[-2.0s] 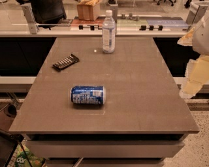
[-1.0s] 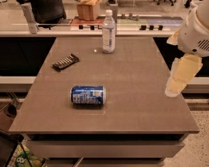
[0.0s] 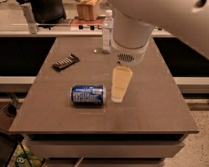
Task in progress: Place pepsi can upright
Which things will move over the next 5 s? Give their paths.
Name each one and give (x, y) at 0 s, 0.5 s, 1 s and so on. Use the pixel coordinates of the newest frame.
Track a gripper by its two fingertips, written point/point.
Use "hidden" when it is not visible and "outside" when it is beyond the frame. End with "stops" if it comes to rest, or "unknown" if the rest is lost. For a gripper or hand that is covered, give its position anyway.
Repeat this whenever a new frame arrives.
blue Pepsi can: (88, 95) (88, 95) (88, 95) (88, 95) (88, 95) (88, 95) (88, 95) (88, 96) (88, 96) (91, 94) (100, 86)
robot gripper: (117, 100)/(122, 48) (106, 105)/(112, 52) (96, 107)/(103, 54) (85, 110)/(91, 59) (76, 114)/(83, 64) (74, 113)/(80, 71) (77, 105)/(80, 83) (77, 103)/(79, 86) (77, 104)/(79, 87) (80, 101)/(82, 84) (89, 92)/(93, 75)

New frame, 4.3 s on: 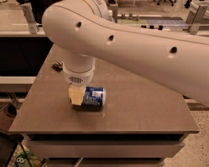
blue Pepsi can: (88, 96) (97, 88) (106, 80) (113, 75) (117, 74) (118, 73) (110, 69) (100, 66) (91, 67) (83, 70) (77, 76)
robot gripper: (77, 104)/(79, 87) (86, 95)/(89, 78) (96, 86)/(99, 70) (104, 80)/(107, 63) (108, 79)/(111, 61) (110, 78)/(112, 58) (102, 74)/(105, 54) (94, 70)/(97, 50) (86, 71)/(90, 51) (79, 74)/(83, 55) (73, 80)/(78, 61)

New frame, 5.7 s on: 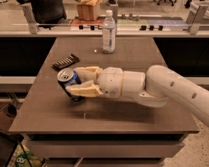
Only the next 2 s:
robot gripper: (67, 88)/(73, 70) (65, 91)/(71, 73) (64, 91)/(70, 73) (63, 93)/(71, 70) (62, 101)/(76, 66)

